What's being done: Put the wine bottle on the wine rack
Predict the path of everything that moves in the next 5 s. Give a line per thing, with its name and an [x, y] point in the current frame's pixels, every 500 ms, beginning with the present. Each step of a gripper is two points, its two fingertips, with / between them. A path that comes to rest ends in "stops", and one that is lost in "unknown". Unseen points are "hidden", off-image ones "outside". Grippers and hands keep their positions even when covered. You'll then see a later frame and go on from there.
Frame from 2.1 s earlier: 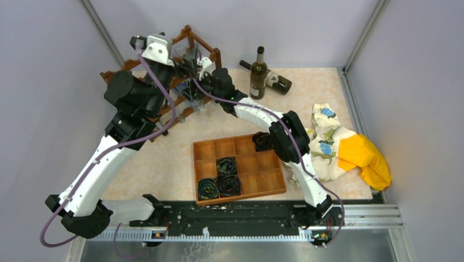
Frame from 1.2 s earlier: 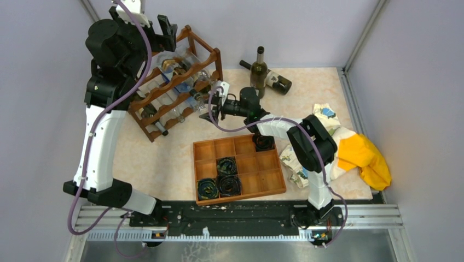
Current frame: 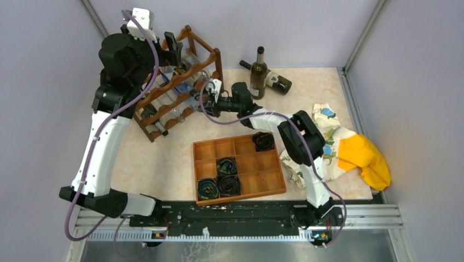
robot's left gripper: [154, 38]/[180, 42] [154, 37]/[181, 42] [156, 38]/[182, 43] [156, 38]/[182, 43] [156, 38]/[183, 44] [156, 37]/[183, 44] [157, 37]/[183, 44] [158, 36]/[184, 43] [158, 36]/[184, 42] [167, 37]/[192, 44] outside
robot's right gripper: [198, 109]/[198, 107] [195, 103]/[196, 101] [199, 108]/[200, 106] [198, 104]/[198, 103] [197, 104]/[198, 103] [199, 108]/[201, 106] [199, 103]/[200, 101] [197, 97]/[198, 96] [196, 92]/[197, 90] [205, 105]/[208, 100] [233, 93]/[236, 85]

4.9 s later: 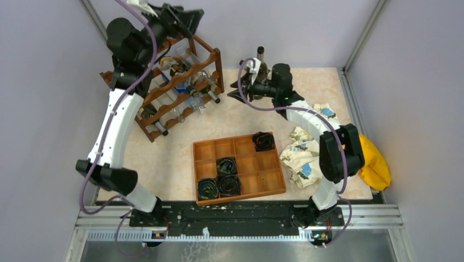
green wine bottle with dark label: [258, 76] [258, 76] [258, 76] [258, 76] [258, 76] [259, 79] [257, 90] [254, 104] [252, 113] [253, 113] [243, 118]
robot's left gripper: [181, 7]/[200, 10] outside outside [187, 48]/[195, 45] [186, 71]/[192, 69] [187, 81]/[194, 79] [226, 89]/[238, 102] [231, 101]/[242, 117] [242, 115]/[251, 128] [245, 122]/[252, 132] [228, 124]/[234, 137]
robot's right gripper: [228, 93]/[231, 86] [259, 88]/[264, 81] [264, 73]/[277, 61] [262, 64]/[275, 53] [251, 62]/[264, 51] [254, 57]/[258, 54] [270, 44]/[273, 44] [263, 73]/[264, 73] [261, 80]/[263, 80] [262, 81]/[263, 81] [259, 101]/[265, 93]

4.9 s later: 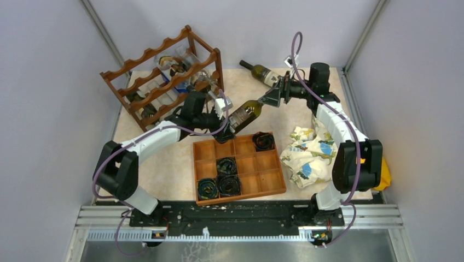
green wine bottle with dark label: [243, 117] [241, 121] [239, 125] [237, 129] [235, 127] [234, 124] [232, 121] [213, 122] [197, 124] [193, 121] [190, 121]
robot's left gripper: [230, 125]/[236, 137] [223, 127]/[225, 143] [218, 127]/[220, 143] [217, 127]/[219, 143] [217, 126]/[218, 142] [215, 115]/[218, 137] [205, 103]/[216, 124] [194, 53]/[215, 68] [191, 53]/[213, 67] [188, 50]/[210, 65] [186, 47]/[209, 63]
robot's right gripper: [258, 100]/[265, 94] [258, 118]/[259, 102] [259, 142]/[256, 127] [257, 137]/[257, 127] [257, 135]/[256, 131] [254, 139]/[254, 136] [254, 132]/[255, 129] [237, 135]/[238, 131] [215, 140]/[218, 136] [210, 137]/[214, 134] [208, 136]/[212, 133]

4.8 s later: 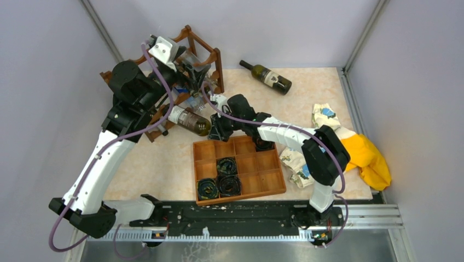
green wine bottle with dark label: [191, 121] [189, 120] [190, 115] [189, 108] [182, 101] [171, 92] [165, 88] [161, 87] [158, 86] stops
robot's left gripper: [186, 48]/[209, 63] [186, 46]/[210, 62] [186, 44]/[209, 60] [185, 45]/[209, 61] [183, 45]/[207, 60] [173, 34]/[200, 49] [173, 31]/[200, 46] [172, 29]/[200, 45] stops
robot's right gripper: [209, 136]/[212, 133] [208, 136]/[212, 133] [209, 128]/[213, 125] [206, 127]/[210, 125] [194, 118]/[198, 116] [180, 110]/[184, 109] [172, 105]/[177, 104] [168, 107]/[173, 106] stops

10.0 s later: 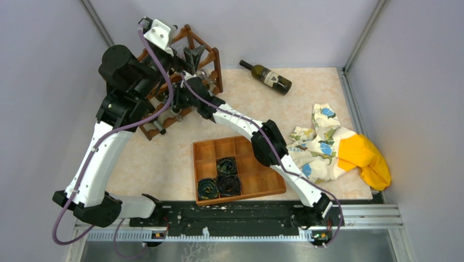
green wine bottle with cream label: [269, 77] [269, 77] [269, 77] [269, 77] [269, 77] [269, 77] [269, 77] [269, 77] [269, 78] [268, 78] [272, 90]
robot's left gripper: [177, 27]/[204, 44] [177, 27]/[204, 44] [177, 27]/[204, 44] [176, 29]/[203, 45] [176, 31]/[202, 48] [175, 38]/[200, 54] [187, 45]/[210, 59] [196, 52]/[214, 60] [206, 61]/[220, 63] [211, 65]/[222, 64] [228, 77]/[235, 74]
robot's right gripper: [163, 102]/[169, 102] [164, 100]/[169, 99] [163, 100]/[168, 99] [159, 96]/[167, 94] [158, 103]/[170, 96] [175, 118]/[180, 103] [234, 103]/[242, 87] [273, 84]/[286, 73] [277, 85]/[289, 74] [273, 94]/[284, 84] [278, 106]/[287, 99]

